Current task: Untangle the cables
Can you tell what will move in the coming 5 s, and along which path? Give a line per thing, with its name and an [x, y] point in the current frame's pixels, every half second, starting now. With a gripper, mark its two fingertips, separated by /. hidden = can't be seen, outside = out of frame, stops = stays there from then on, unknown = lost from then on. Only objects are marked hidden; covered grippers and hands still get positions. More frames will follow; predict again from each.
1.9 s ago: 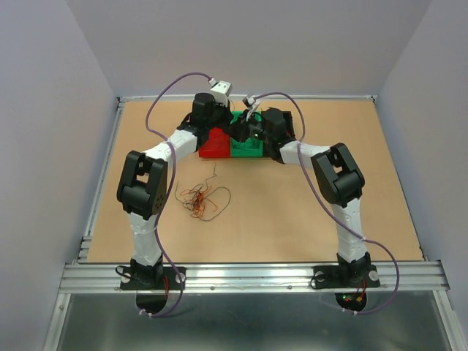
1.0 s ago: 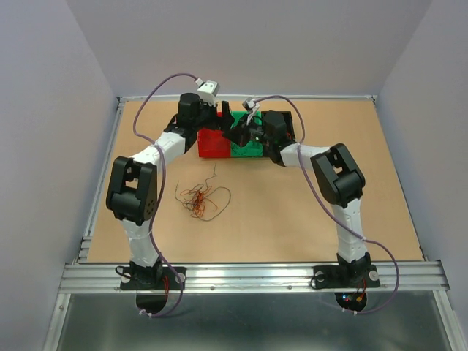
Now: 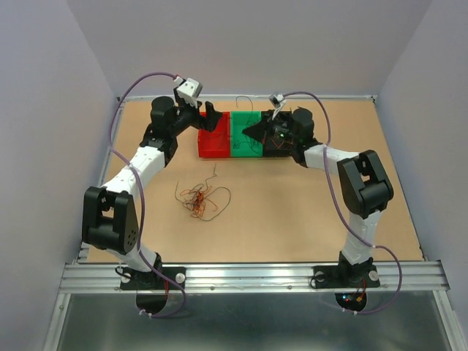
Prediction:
thin black cable: [250, 128] [255, 128] [251, 136] [246, 148] [241, 143] [236, 141] [234, 138] [232, 135] [238, 141] [244, 140] [240, 125]
robot's left gripper: [203, 103]/[222, 113] [212, 125]/[227, 146] [219, 146]/[230, 168] [222, 144]/[234, 168] [226, 144]/[238, 168] [226, 136]/[240, 158] [226, 133]/[240, 150] [229, 135]/[231, 137] [217, 132]/[217, 132] [221, 132]/[221, 132] [234, 118]/[234, 118]
robot's right gripper: [242, 131]/[242, 131] [247, 131]/[247, 131] [238, 143]/[238, 143] [228, 149]/[228, 149] [226, 144]/[226, 144] [220, 144]/[220, 144] [223, 138]/[223, 138] [223, 140]/[223, 140] [225, 153]/[225, 153] [234, 145]/[234, 145] [236, 128]/[236, 128]

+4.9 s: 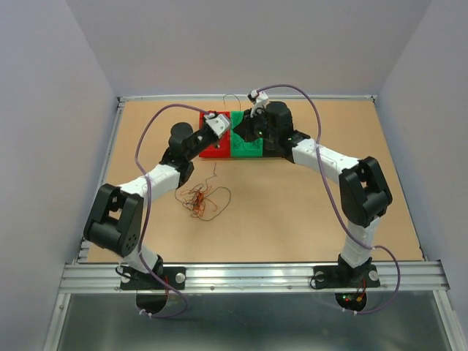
thin black cable: [238, 123] [246, 133] stops
robot's left gripper: [230, 121]/[230, 121] [240, 126]/[240, 126] [246, 125]/[246, 125] [237, 122]/[243, 127] [213, 106]/[226, 111] [201, 103]/[220, 111] [190, 99]/[212, 106] [189, 98]/[212, 105] [189, 97]/[212, 104] [188, 94]/[212, 103] [200, 104]/[221, 116]
robot's right gripper: [236, 129]/[236, 129] [245, 135]/[245, 135] [246, 131]/[246, 131] [246, 131]/[246, 131] [245, 133]/[245, 133] [239, 136]/[239, 136] [242, 140]/[244, 140] [245, 143]/[252, 142] [241, 135]/[255, 133] [242, 136]/[257, 134] [244, 134]/[253, 132]

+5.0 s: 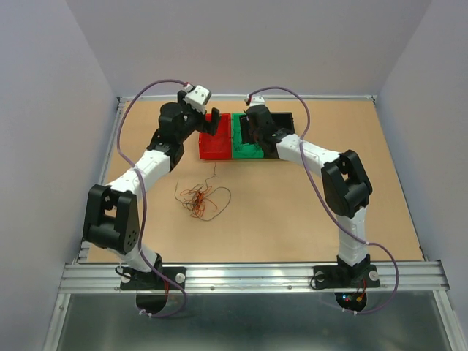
robot's left gripper: [200, 104]/[221, 116] [192, 108]/[213, 117] [183, 100]/[205, 107] [184, 101]/[206, 108] [184, 102]/[206, 109] [185, 102]/[207, 110] [181, 117]/[203, 127] [181, 152]/[199, 169] [206, 170]/[217, 188] [211, 180]/[211, 180] [213, 149]/[213, 149]
robot's right gripper: [244, 134]/[253, 132] [237, 143]/[250, 139] [231, 147]/[240, 144] [235, 138]/[235, 138] [238, 124]/[238, 124] [242, 128]/[242, 128] [240, 139]/[248, 138] [231, 146]/[246, 141] [241, 162]/[257, 156] [253, 162]/[267, 157] [240, 167]/[250, 159]

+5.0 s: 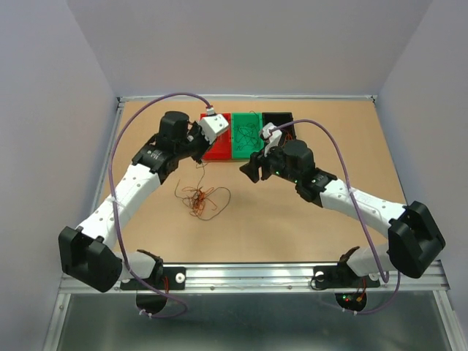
thin grey cable: [193, 184] [213, 116] [218, 102] [210, 121] [208, 137] [211, 139] [215, 132] [213, 128] [214, 135] stops
robot's left gripper: [213, 146]/[213, 146] [216, 100]/[216, 100] [219, 84]/[219, 84] [209, 101]/[209, 101] [215, 126]/[215, 126] [217, 132]/[217, 132] [217, 117]/[217, 117] [212, 99]/[212, 99] [210, 129]/[210, 129] [209, 125]/[218, 131] [204, 138]/[217, 152]
robot's right gripper: [238, 168]/[248, 159] [214, 179]/[220, 164] [209, 173]/[218, 159] [238, 152]/[253, 144] [250, 149]/[266, 143] [247, 153]/[262, 147] stops

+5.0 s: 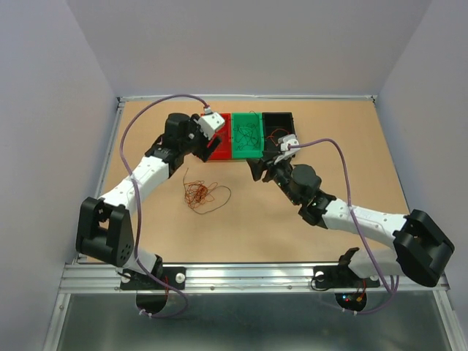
thin grey cable: [211, 199] [211, 199] [211, 199] [211, 198] [211, 174] [222, 126] [229, 116] [226, 112] [221, 104] [210, 118] [209, 124]
tangle of orange cables: [197, 192] [197, 192] [197, 192] [197, 192] [207, 182] [225, 174] [238, 184] stops
robot's left gripper: [203, 135]/[216, 149] [222, 173]/[228, 189] [219, 181]/[223, 192] [221, 188]/[221, 188] [223, 146]/[223, 146] [225, 98]/[225, 98] [231, 81]/[231, 81] [228, 72]/[228, 72] [217, 70]/[217, 70] [216, 88]/[216, 88] [206, 98]/[206, 98]
robot's right gripper: [247, 157]/[261, 151] [254, 153]/[269, 147] [257, 151]/[272, 146] [259, 152]/[274, 147] [253, 158]/[267, 151] [229, 178]/[241, 164] [226, 173]/[235, 161] [245, 170]/[255, 157] [260, 161]/[271, 152] [264, 161]/[276, 152] [264, 161]/[276, 153]

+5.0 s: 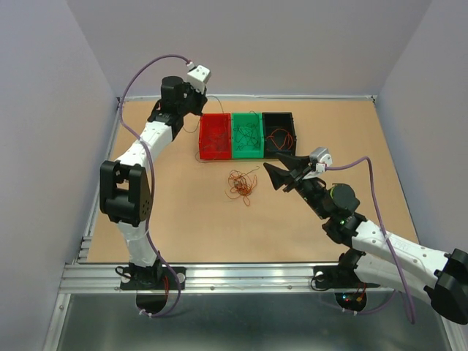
thin grey cable: [208, 126] [211, 99] [209, 111] [207, 123] [203, 83] [204, 94] [208, 105] [210, 114] [212, 123] [220, 132] [220, 135]
robot's left gripper: [207, 99]/[207, 99] [203, 70]/[203, 70] [202, 93]/[202, 93] [203, 103]/[203, 103] [193, 53]/[193, 53] [196, 65]/[196, 65] [205, 81]/[205, 81] [205, 91]/[205, 91] [192, 104]/[192, 104] [203, 106]/[203, 106] [215, 116]/[215, 116]
robot's right gripper: [264, 161]/[276, 153] [263, 162]/[275, 153] [263, 162]/[274, 154] [262, 163]/[273, 154] [260, 164]/[271, 156] [260, 164]/[271, 156] [260, 164]/[271, 156] [261, 164]/[272, 156] [260, 164]/[271, 156] [250, 165]/[261, 158] [252, 163]/[263, 156]

